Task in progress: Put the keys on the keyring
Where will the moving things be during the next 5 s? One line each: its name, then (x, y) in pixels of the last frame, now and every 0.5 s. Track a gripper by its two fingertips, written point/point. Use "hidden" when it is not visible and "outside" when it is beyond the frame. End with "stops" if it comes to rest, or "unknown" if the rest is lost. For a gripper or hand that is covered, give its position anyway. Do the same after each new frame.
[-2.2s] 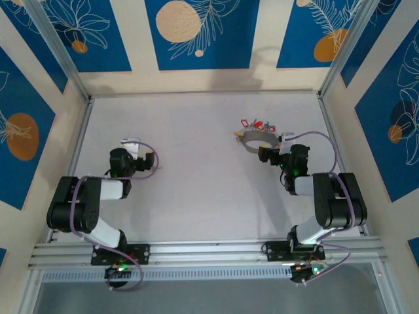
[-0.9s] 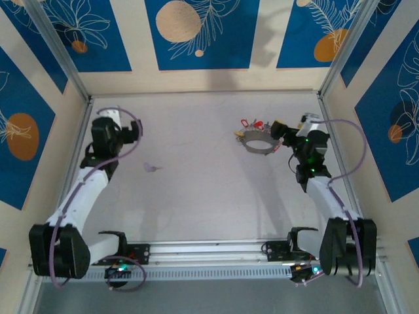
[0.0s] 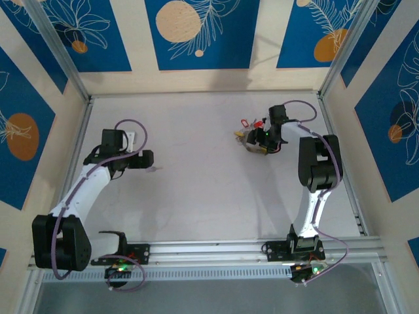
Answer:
large metal keyring with tagged keys: (259, 139) (253, 145) (208, 176) (197, 181) (196, 181) (195, 179) stops
robot's left gripper: (127, 158)/(150, 157) (128, 156)/(150, 156) (129, 156)/(151, 156) (139, 157)/(159, 158) (141, 157)/(161, 159) (145, 158)/(165, 160) (146, 158)/(166, 161) (147, 158)/(167, 162) (147, 159)/(167, 163) (148, 159)/(168, 163) (152, 158)/(170, 166)
robot's right gripper: (249, 142)/(260, 146) (232, 151)/(243, 154) (183, 169)/(195, 169) (210, 188)/(218, 183) (213, 205)/(213, 197) (208, 196)/(208, 188) (208, 190)/(208, 186) (208, 190)/(209, 188) (208, 191)/(208, 188) (207, 189)/(207, 186) (207, 191)/(207, 190)

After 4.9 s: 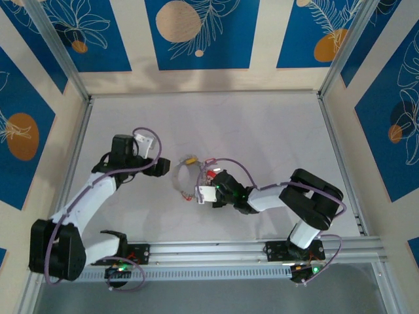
large metal keyring with tagged keys: (191, 177) (194, 181) (194, 182) (195, 181) (197, 180) (198, 179) (204, 183) (206, 185) (208, 185) (210, 185) (212, 185)
robot's left gripper: (149, 157)/(169, 163) (158, 159)/(173, 174) (158, 161)/(173, 177) (157, 160)/(172, 177) (160, 161)/(173, 178) (181, 163)/(187, 181) (199, 170)/(201, 181) (207, 173)/(208, 179) (211, 173)/(211, 173) (214, 170)/(214, 170) (214, 170)/(214, 170)
robot's right gripper: (206, 190)/(206, 189) (208, 190)/(208, 189) (210, 194)/(209, 191) (207, 194)/(207, 191) (208, 192)/(208, 192) (209, 178)/(209, 178) (209, 179)/(209, 179) (209, 178)/(209, 177) (212, 176)/(213, 171) (218, 172)/(219, 167) (216, 172)/(217, 169)

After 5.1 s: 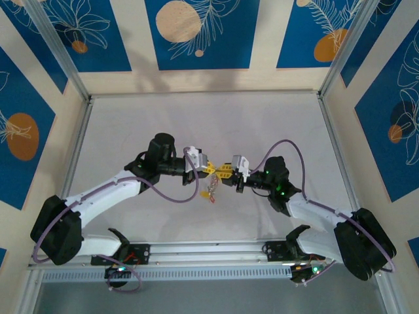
large metal keyring with tagged keys: (212, 184) (211, 184) (206, 190) (209, 190) (218, 193) (229, 196) (230, 196) (230, 196) (229, 196) (224, 192) (216, 186)
robot's left gripper: (214, 170)/(214, 170) (214, 169)/(214, 170) (206, 173)/(206, 178) (204, 172)/(204, 178) (206, 175)/(206, 181) (202, 178)/(203, 185) (195, 166)/(199, 174) (193, 167)/(198, 175) (193, 167)/(197, 175) (190, 164)/(195, 171) (186, 155)/(192, 167)
robot's right gripper: (216, 173)/(217, 170) (215, 171)/(215, 170) (210, 175)/(210, 175) (211, 175)/(211, 175) (211, 175)/(211, 174) (219, 167)/(223, 159) (259, 168)/(263, 172) (252, 189)/(257, 194) (250, 190)/(253, 194) (246, 182)/(246, 182) (222, 165)/(222, 165)

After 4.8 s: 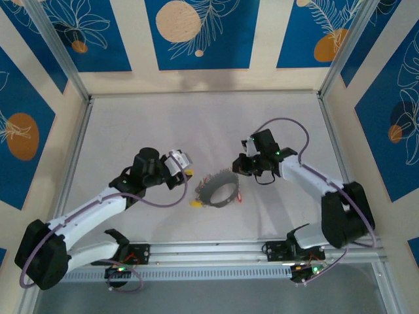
large metal keyring with tagged keys: (219, 188) (212, 181) (210, 183) stops
robot's left gripper: (186, 161)/(192, 170) (188, 158)/(192, 170) (196, 171)/(197, 181) (203, 174)/(204, 184) (207, 177)/(207, 183) (206, 181)/(206, 181) (206, 178)/(206, 184) (205, 178)/(206, 186) (205, 173)/(206, 181) (206, 173)/(207, 178) (207, 173)/(208, 177)
robot's right gripper: (233, 169)/(233, 169) (216, 168)/(216, 168) (210, 171)/(210, 171) stops

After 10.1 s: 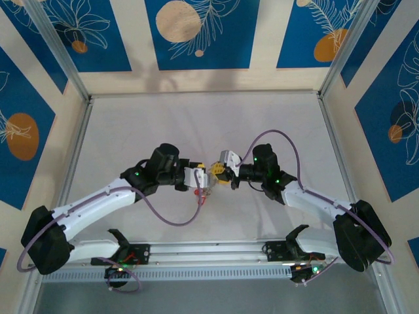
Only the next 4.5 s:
large metal keyring with tagged keys: (209, 182) (209, 184) (210, 182) (211, 179) (210, 176) (210, 172) (211, 172) (214, 173) (218, 177) (217, 180)
robot's left gripper: (204, 169)/(204, 177) (201, 169)/(202, 178) (202, 172)/(203, 183) (206, 172)/(209, 184) (209, 169)/(211, 175) (207, 170)/(208, 170) (206, 169)/(206, 170) (206, 174)/(206, 174) (209, 177)/(209, 178) (209, 181)/(209, 182)
robot's right gripper: (211, 170)/(211, 169) (210, 173)/(210, 173) (210, 170)/(210, 170) (210, 163)/(210, 163) (207, 162)/(207, 162) (208, 165)/(208, 163) (217, 170)/(220, 160) (225, 171)/(226, 158) (229, 176)/(230, 164) (229, 179)/(229, 174)

